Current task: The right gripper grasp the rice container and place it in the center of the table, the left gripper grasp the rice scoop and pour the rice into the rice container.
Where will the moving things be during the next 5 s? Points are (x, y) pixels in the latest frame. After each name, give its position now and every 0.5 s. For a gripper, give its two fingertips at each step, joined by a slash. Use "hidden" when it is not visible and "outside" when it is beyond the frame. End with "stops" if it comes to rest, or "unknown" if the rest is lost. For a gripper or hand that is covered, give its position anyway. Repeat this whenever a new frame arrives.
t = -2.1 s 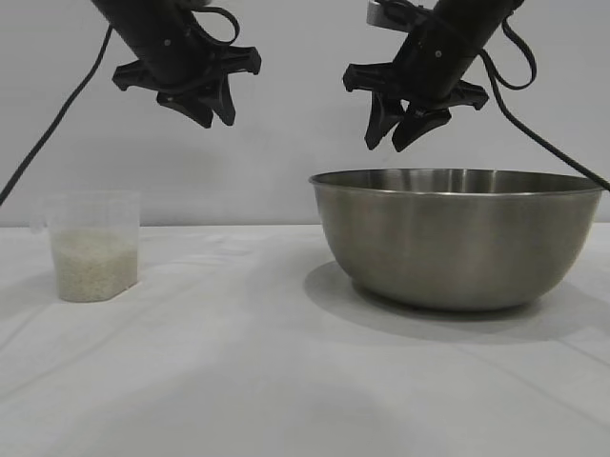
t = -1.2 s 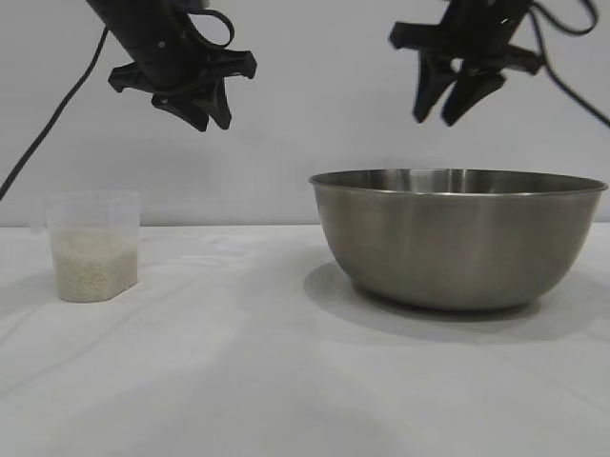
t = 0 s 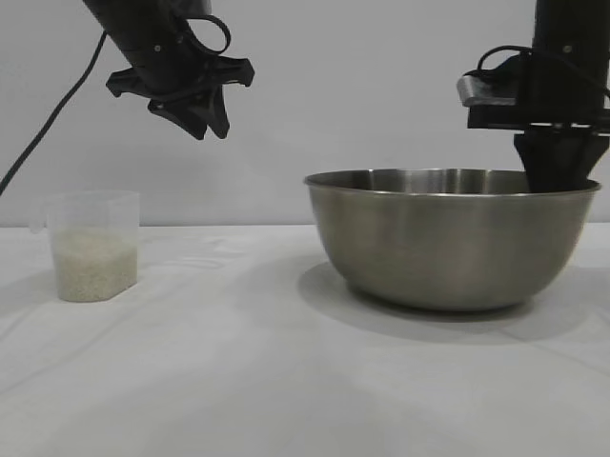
stainless steel bowl: (451, 238) (341, 241) stops
clear plastic measuring cup: (93, 246) (93, 246) (93, 246) (93, 246) (93, 246) (93, 246) (93, 246) (93, 246) (93, 246) (96, 246) (106, 242)
robot's left gripper: (213, 138)/(226, 137) (213, 138)/(226, 137) (212, 132)/(225, 131) (191, 120)/(206, 119) (149, 85)/(166, 84) (58, 102)/(79, 102) outside/(13, 155) outside/(4, 184) outside/(6, 265) (12, 266)/(34, 269) (41, 238)/(60, 241)
robot's right gripper: (549, 228)/(552, 228) (431, 223)/(443, 224) (454, 101)/(489, 99) outside outside stops

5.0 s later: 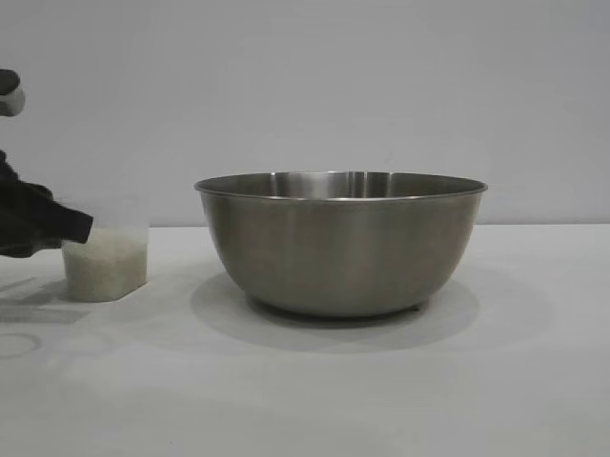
clear plastic measuring cup: (102, 246) (147, 201) (215, 108) (272, 154) (289, 146) (246, 155) (155, 208) (107, 248) (104, 248) (88, 248) (88, 248)
robot's left gripper: (35, 241)/(56, 244) (123, 176)/(123, 176) (238, 62)/(238, 62) (325, 114)/(325, 114) (348, 106)/(348, 106) (279, 75)/(279, 75) (97, 134)/(97, 134) (81, 247)/(81, 247) (42, 256)/(52, 257) outside outside

